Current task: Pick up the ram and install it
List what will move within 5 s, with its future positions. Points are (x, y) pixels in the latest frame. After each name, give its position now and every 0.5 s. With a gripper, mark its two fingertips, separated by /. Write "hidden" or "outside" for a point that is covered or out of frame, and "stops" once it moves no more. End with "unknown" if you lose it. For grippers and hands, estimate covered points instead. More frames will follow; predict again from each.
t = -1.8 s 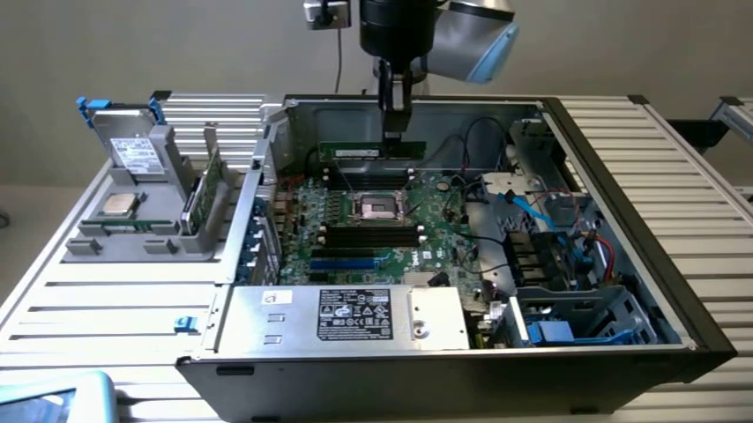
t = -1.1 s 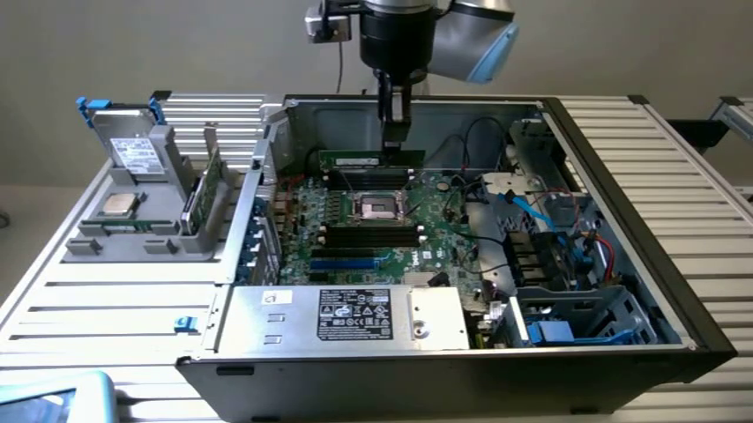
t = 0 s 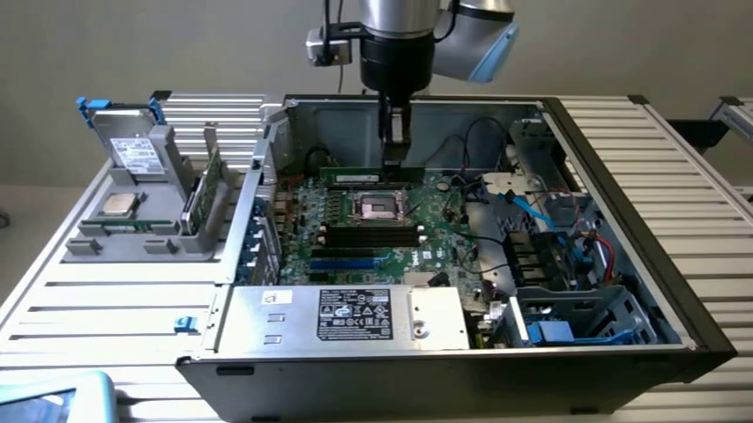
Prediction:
green RAM stick: (372, 176) (373, 181) (373, 186) (374, 188) (374, 189) (374, 194) (374, 199) (374, 204) (374, 209) (373, 213) (373, 217)
gripper: (390, 174)/(390, 176) (391, 180)/(392, 182) (391, 184)/(392, 186) (391, 187)/(391, 189) (391, 187)/(391, 189) (391, 192)/(391, 194) (390, 197)/(390, 199) (390, 202)/(390, 204) (390, 207)/(390, 208) (390, 210)/(390, 212) (389, 215)/(389, 216)

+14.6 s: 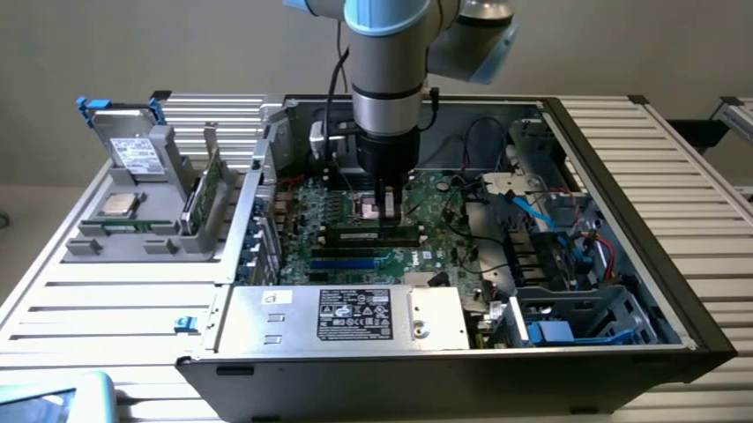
gripper: (388, 231)/(388, 233) (388, 231)/(388, 234) (388, 226)/(389, 232) (392, 217)/(392, 223) (394, 215)/(394, 220) (394, 215)/(394, 220) (394, 215)/(394, 220) (394, 216)/(394, 219) stops

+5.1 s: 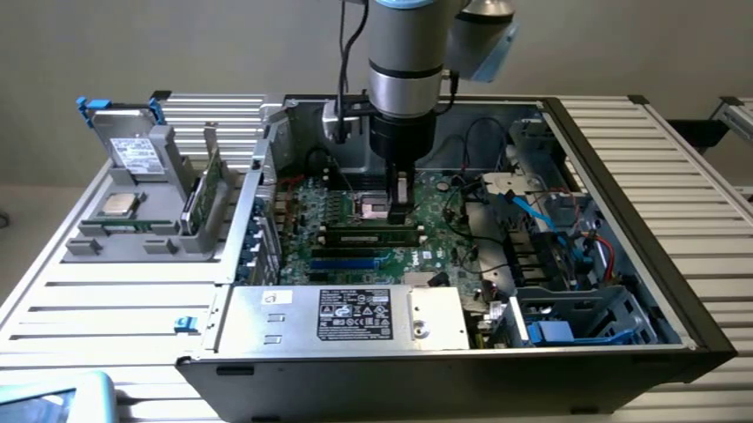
gripper: (396, 221)/(396, 221) (395, 224)/(395, 224) (395, 226)/(395, 226) (395, 228)/(395, 228) (395, 229)/(395, 229) (395, 230)/(395, 230) (395, 229)/(395, 230) (391, 224)/(391, 225) (379, 224)/(379, 225) (373, 225)/(373, 225) (372, 226)/(372, 227)

